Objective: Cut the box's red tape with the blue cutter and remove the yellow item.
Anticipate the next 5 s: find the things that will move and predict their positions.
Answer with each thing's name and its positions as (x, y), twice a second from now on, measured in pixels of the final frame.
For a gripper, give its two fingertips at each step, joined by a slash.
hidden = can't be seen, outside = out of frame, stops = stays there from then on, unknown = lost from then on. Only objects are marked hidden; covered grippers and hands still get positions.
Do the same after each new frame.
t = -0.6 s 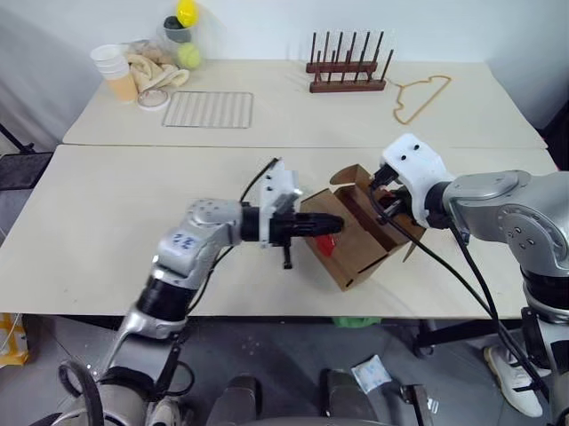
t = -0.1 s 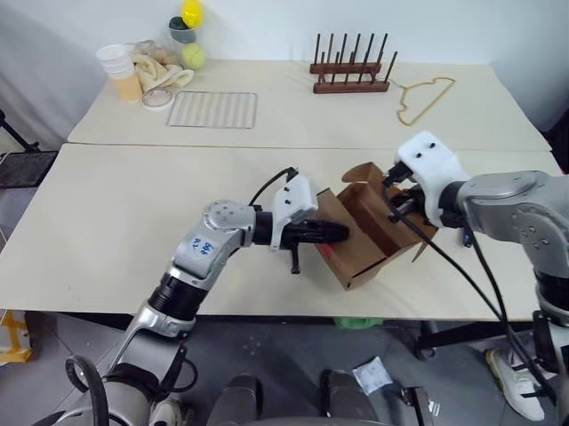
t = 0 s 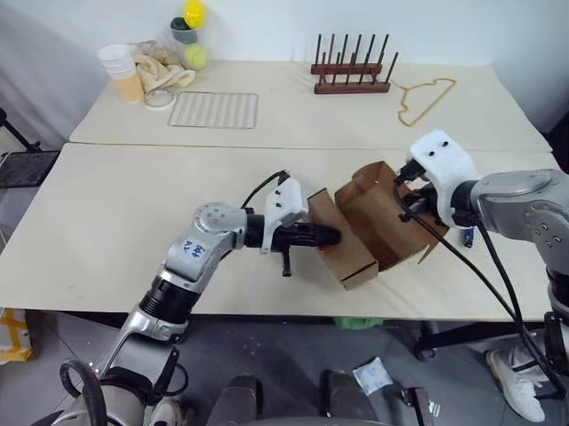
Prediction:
brown cardboard box: (374, 225) (372, 231) (370, 237) (369, 241) (368, 237) (365, 238) (357, 251) (354, 248) (359, 243) stops
yellow plush toy: hidden hidden hidden hidden hidden (340, 250) (325, 261) (317, 257) stops
left gripper: (340, 233)/(340, 239) (322, 232)/(322, 238) (305, 231)/(305, 237) (301, 228)/(300, 234) (346, 216)/(346, 222) (319, 230)/(319, 235) (294, 253)/(293, 258) (275, 242)/(276, 254) (199, 227)/(212, 261) (170, 242)/(186, 276) (322, 208)/(326, 248)
right gripper: (405, 197)/(403, 204) (403, 204)/(400, 211) (400, 212)/(398, 219) (397, 217)/(396, 224) (397, 214)/(396, 221) (405, 213)/(402, 220) (399, 231)/(397, 238) (392, 224)/(385, 236) (421, 183)/(400, 222) (395, 212)/(393, 276) (411, 217)/(406, 279)

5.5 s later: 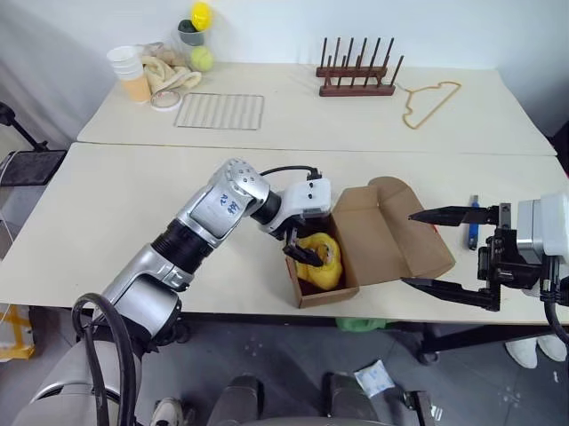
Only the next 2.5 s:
brown cardboard box: (363, 243) (373, 236) (355, 233) stops
yellow plush toy: (318, 260) (328, 256) (366, 131) (184, 200) (165, 222) (151, 227)
left gripper: (327, 236)/(323, 264) (334, 240)/(333, 257) (364, 122)/(367, 130) (175, 190)/(186, 198) (126, 207)/(157, 230) (70, 241)/(102, 272)
right gripper: (408, 217)/(400, 280) (404, 209)/(395, 271) (413, 185)/(392, 242) (366, 186)/(350, 242) (360, 197)/(349, 251) (376, 224)/(373, 279)

